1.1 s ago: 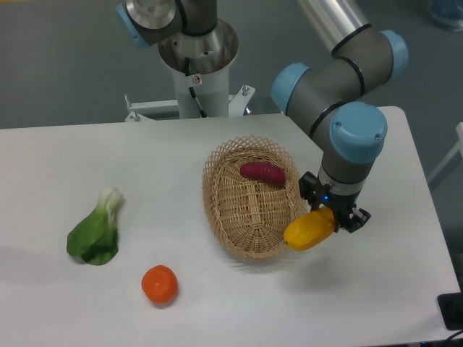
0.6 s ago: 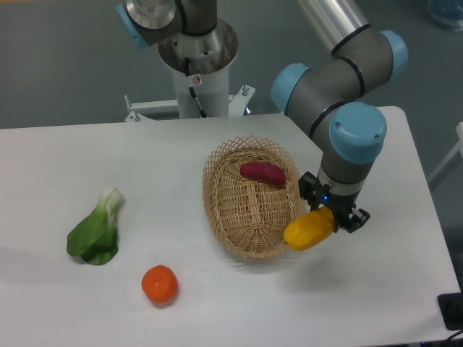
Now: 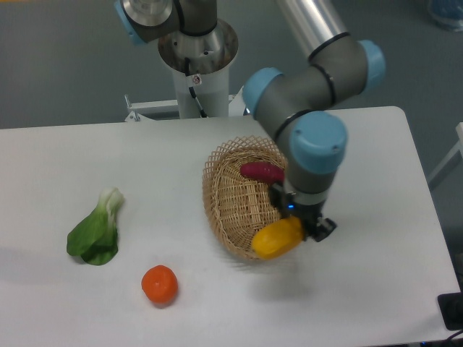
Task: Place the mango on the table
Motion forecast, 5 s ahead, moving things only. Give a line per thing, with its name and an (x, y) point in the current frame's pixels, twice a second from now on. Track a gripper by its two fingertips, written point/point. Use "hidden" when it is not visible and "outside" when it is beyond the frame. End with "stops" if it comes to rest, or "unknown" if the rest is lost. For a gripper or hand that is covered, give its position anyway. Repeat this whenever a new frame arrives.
yellow mango: (279, 238) (213, 237) (159, 224) (135, 216) (120, 211) (146, 230) stops
gripper: (303, 233)/(293, 225) (235, 234)/(227, 225) (176, 226)/(171, 217) (150, 219)/(146, 208) (136, 217)/(131, 199) (136, 223)/(126, 191) (148, 228)/(136, 197) (220, 235)/(196, 207) (287, 230)/(258, 202) (331, 223)/(300, 195) (354, 216)/(323, 188)

